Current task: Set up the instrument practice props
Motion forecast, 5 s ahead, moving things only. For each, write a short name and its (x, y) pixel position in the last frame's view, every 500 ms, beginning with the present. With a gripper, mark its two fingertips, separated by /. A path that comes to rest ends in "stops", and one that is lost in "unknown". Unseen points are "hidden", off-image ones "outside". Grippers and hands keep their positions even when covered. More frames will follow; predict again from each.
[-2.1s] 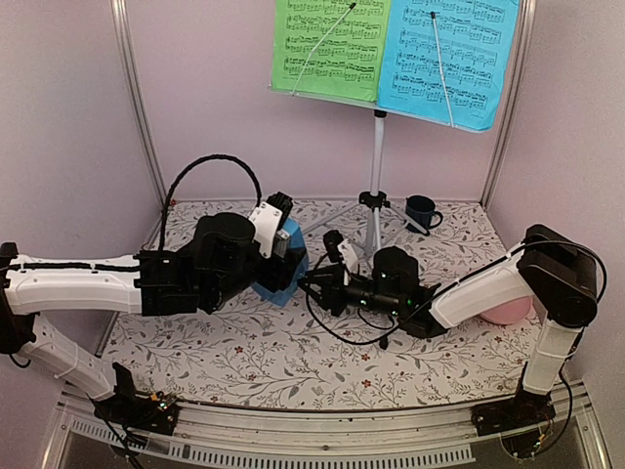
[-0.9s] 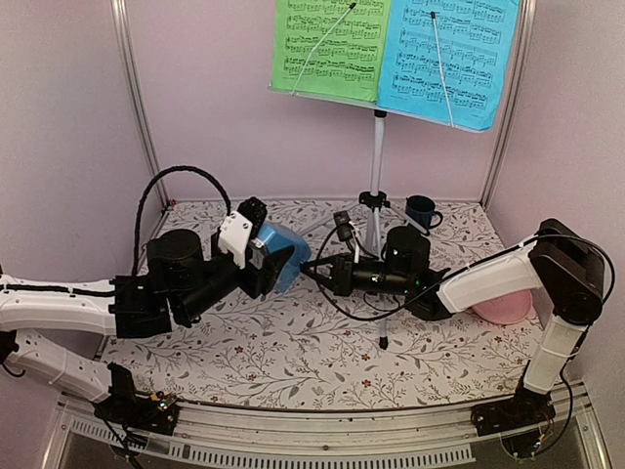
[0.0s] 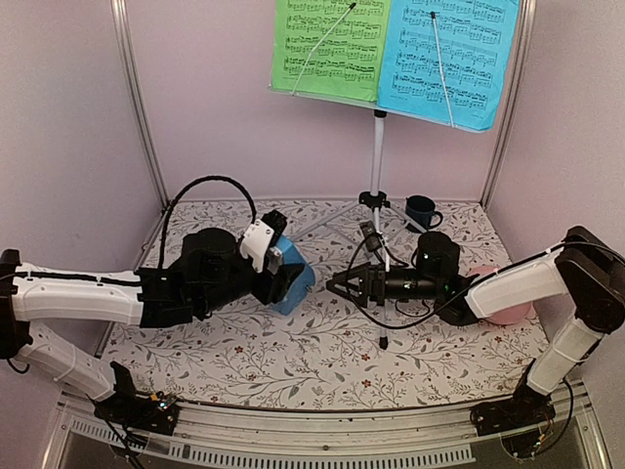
blue metronome: (290, 278) (305, 286) (319, 294) stops
clear plastic metronome cover: (277, 270) (293, 277) (309, 284) (311, 287) (311, 287) (311, 287) (311, 287) (311, 287) (311, 287) (305, 282) (272, 264)
robot's left gripper: (276, 246)/(301, 265) (298, 261)/(320, 277) (319, 269)/(339, 283) (316, 266)/(341, 284) (291, 244)/(316, 266) (301, 261)/(319, 283) (309, 254)/(324, 272) (311, 256)/(322, 268) (312, 257)/(322, 270) (308, 264)/(317, 278) (262, 224)/(274, 232)
robot's right gripper: (328, 285)/(334, 279) (343, 277)/(360, 260) (346, 277)/(366, 258) (342, 265)/(363, 245) (335, 243)/(356, 229) (320, 252)/(335, 247) (317, 256)/(328, 257) (320, 254)/(329, 255) (324, 254)/(329, 254) (323, 255)/(329, 253) (324, 254)/(336, 250)

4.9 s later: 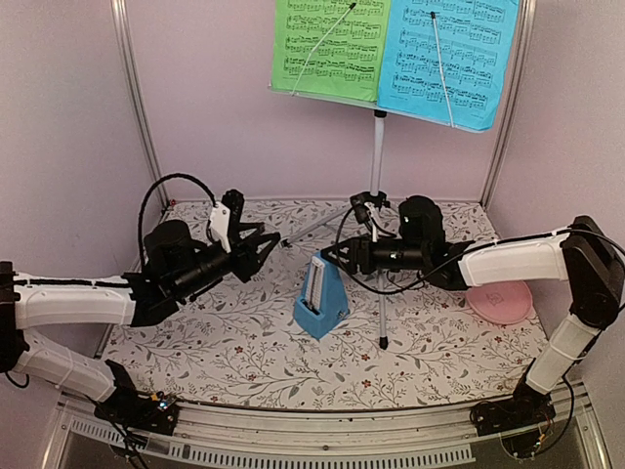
clear plastic metronome cover: (274, 260) (252, 288) (251, 308) stops
robot's left gripper: (265, 228)/(277, 236) (238, 265)/(250, 268) (240, 276)/(253, 278) (234, 255)/(252, 256) (233, 255)/(251, 257) (232, 251)/(250, 254) (262, 260)/(277, 269) (309, 266)/(327, 283) (293, 291)/(312, 315) (236, 256)/(260, 269) (220, 244)/(249, 245)
robot's right gripper: (324, 254)/(335, 251) (323, 256)/(338, 251) (313, 268)/(341, 259) (310, 280)/(344, 272) (315, 280)/(343, 273) (311, 289)/(344, 274) (324, 279)/(353, 261) (347, 264)/(375, 252) (352, 259)/(380, 249) (351, 261)/(377, 250) (375, 241)/(399, 234)

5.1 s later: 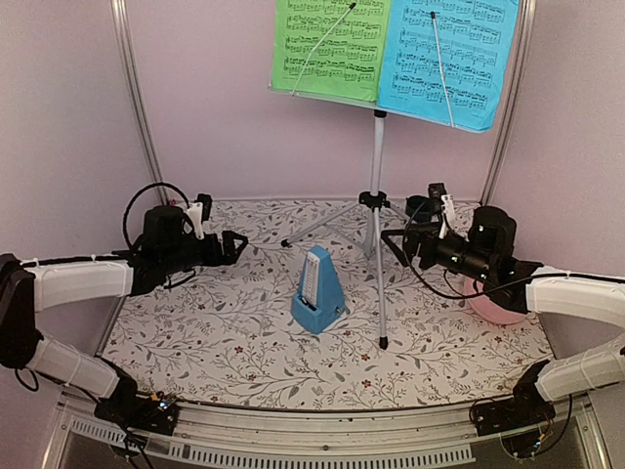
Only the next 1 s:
robot's left gripper: (217, 241)/(246, 240) (199, 262)/(225, 252) (199, 275)/(224, 264)
robot's right gripper: (384, 233)/(408, 227) (428, 239)/(451, 248) (429, 267)/(452, 276)

